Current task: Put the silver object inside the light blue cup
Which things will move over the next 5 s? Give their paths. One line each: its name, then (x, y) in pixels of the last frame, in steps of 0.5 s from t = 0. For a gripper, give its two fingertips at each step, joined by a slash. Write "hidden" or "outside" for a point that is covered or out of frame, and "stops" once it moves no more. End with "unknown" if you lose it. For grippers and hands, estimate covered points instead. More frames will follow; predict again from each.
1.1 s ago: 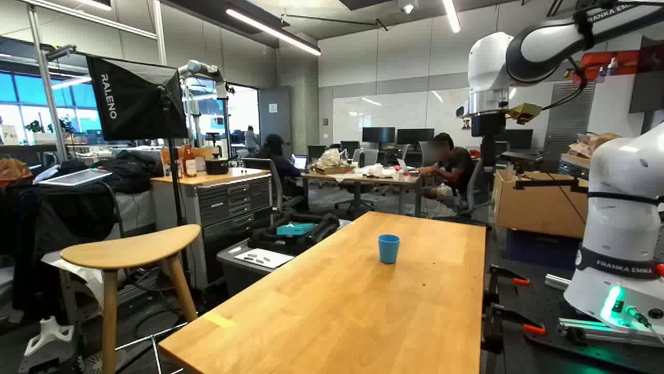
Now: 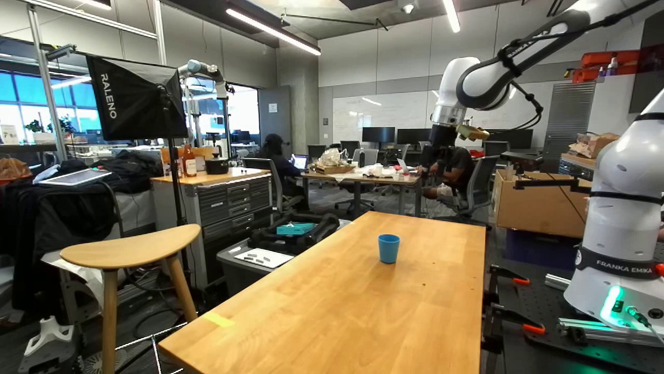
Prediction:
gripper: (439, 176)/(425, 178) (428, 194)/(409, 198) (414, 214)/(395, 219) (406, 226)/(388, 231) (404, 230)/(385, 235) (404, 231)/(385, 236) (404, 236)/(384, 239) (397, 240)/(386, 242) (391, 240)/(384, 241) (385, 231)/(379, 231) (388, 228)/(381, 228)

